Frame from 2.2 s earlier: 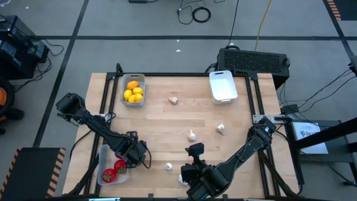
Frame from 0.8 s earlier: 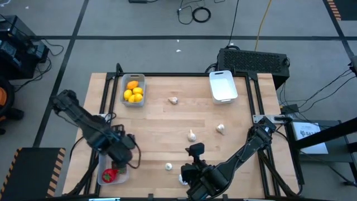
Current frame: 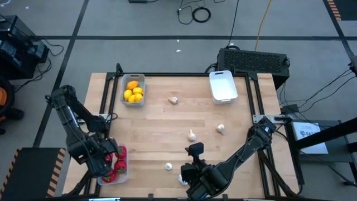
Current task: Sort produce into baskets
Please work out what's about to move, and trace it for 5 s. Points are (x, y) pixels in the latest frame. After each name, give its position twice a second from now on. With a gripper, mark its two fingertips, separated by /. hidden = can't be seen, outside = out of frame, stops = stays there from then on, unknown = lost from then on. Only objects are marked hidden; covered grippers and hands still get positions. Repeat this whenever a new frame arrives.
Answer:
robot's left gripper: (105, 151)/(109, 163) (105, 151)/(109, 164) (114, 150)/(117, 162) (109, 146)/(116, 160) (112, 144)/(119, 157) (135, 123)/(141, 137) (147, 103)/(151, 114) (149, 97)/(154, 107) (149, 102)/(154, 112) (167, 116)/(168, 128) (172, 118)/(173, 130)
robot's right gripper: (186, 162)/(186, 147) (185, 160)/(184, 146) (181, 153)/(180, 140) (179, 149)/(179, 136) (179, 149)/(178, 135) (180, 123)/(177, 110) (192, 97)/(193, 84) (198, 90)/(199, 77) (201, 102)/(203, 89) (196, 107)/(198, 96) (191, 108)/(193, 97)

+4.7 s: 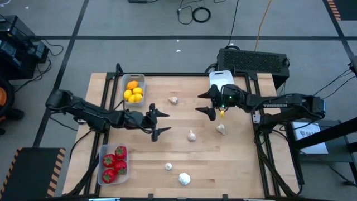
garlic bulb with pointed stem: (192, 136) (192, 136) (192, 136) (192, 136) (192, 136) (192, 136) (194, 132) (198, 123) (206, 95) (218, 86) (221, 92)
robot's left gripper: (170, 116)/(171, 128) (173, 119)/(173, 131) (180, 123)/(181, 134) (190, 128)/(190, 139) (196, 133)/(195, 143) (194, 132)/(193, 143) (194, 132)/(193, 141) (198, 124)/(198, 130) (207, 88)/(210, 94) (222, 82)/(225, 87) (221, 83)/(224, 89)
robot's right gripper: (195, 109)/(197, 97) (190, 112)/(191, 100) (192, 127)/(192, 113) (196, 122)/(198, 108) (197, 122)/(198, 108) (197, 122)/(198, 108) (201, 118)/(204, 104) (213, 111)/(219, 99) (219, 101)/(229, 90) (221, 96)/(231, 86) (221, 96)/(231, 86)

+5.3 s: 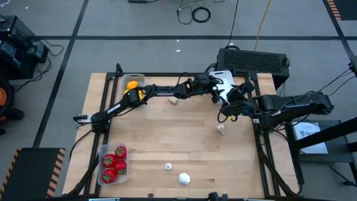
beige garlic bulb: (173, 100) (173, 100) (173, 100) hidden (173, 100) (173, 100) (174, 101) (185, 99) (208, 92) (217, 89) (217, 89)
robot's left gripper: (220, 81)/(224, 89) (208, 88)/(211, 97) (180, 101)/(179, 111) (178, 98)/(177, 108) (174, 94)/(174, 104) (175, 97)/(175, 106) (174, 99)/(174, 104) (182, 103)/(182, 107) (212, 94)/(213, 97) (218, 84)/(221, 88) (218, 86)/(221, 93)
robot's right gripper: (221, 96)/(231, 86) (221, 97)/(231, 86) (218, 103)/(227, 93) (217, 109)/(225, 98) (214, 110)/(222, 99) (213, 109)/(220, 98) (212, 109)/(219, 98) (212, 109)/(219, 98) (210, 109)/(217, 97) (209, 106)/(216, 94) (212, 106)/(219, 94)

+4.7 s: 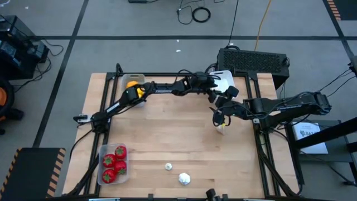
robot's left gripper: (218, 85)/(221, 91) (213, 88)/(216, 95) (186, 102)/(187, 111) (177, 148)/(172, 159) (182, 175)/(174, 184) (191, 178)/(183, 187) (190, 179)/(182, 188) (188, 179)/(181, 189) (186, 182)/(183, 185) (187, 177)/(187, 178) (202, 136)/(202, 137)
robot's right gripper: (210, 107)/(216, 94) (216, 106)/(224, 94) (217, 107)/(224, 96) (216, 111)/(223, 100) (213, 111)/(219, 99) (212, 115)/(219, 103) (217, 123)/(223, 111) (217, 125)/(222, 112) stops

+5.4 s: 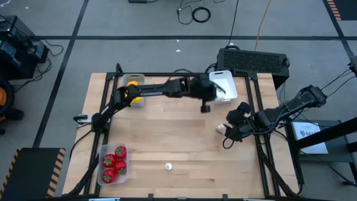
garlic bulb with pointed stem: (220, 97) (222, 97) (225, 97) stops
robot's left gripper: (216, 97)/(216, 97) (227, 82)/(227, 82) (227, 81)/(227, 82) (225, 78)/(227, 81) (218, 83)/(221, 87) (188, 106)/(190, 111) (167, 153)/(166, 159) (171, 167)/(168, 173) (169, 163)/(166, 168) stops
robot's right gripper: (224, 124)/(230, 112) (224, 120)/(231, 108) (223, 120)/(230, 108) (222, 121)/(229, 109) (222, 121)/(229, 109) (219, 122)/(226, 110) (220, 127)/(226, 115) (217, 128)/(223, 116) stops

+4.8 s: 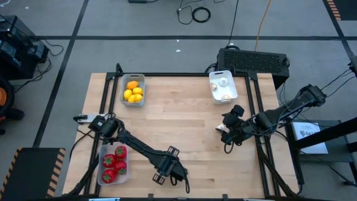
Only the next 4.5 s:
small white garlic bulb: hidden hidden hidden hidden (219, 82) (216, 91) (215, 94) stops
robot's left gripper: (169, 163)/(166, 168) (168, 164)/(168, 164) (182, 132)/(182, 133) (216, 86)/(216, 86) (217, 83)/(217, 83) (218, 84)/(221, 88) (210, 97)/(212, 104) (221, 130)/(220, 138) (213, 126)/(213, 134) (184, 113)/(184, 122)
robot's right gripper: (216, 129)/(222, 116) (216, 129)/(222, 116) (216, 129)/(222, 116) (218, 128)/(223, 115) (219, 126)/(224, 113) (218, 126)/(223, 113) (219, 130)/(223, 117) (227, 134)/(232, 122) (229, 132)/(236, 121) (227, 131)/(235, 121)

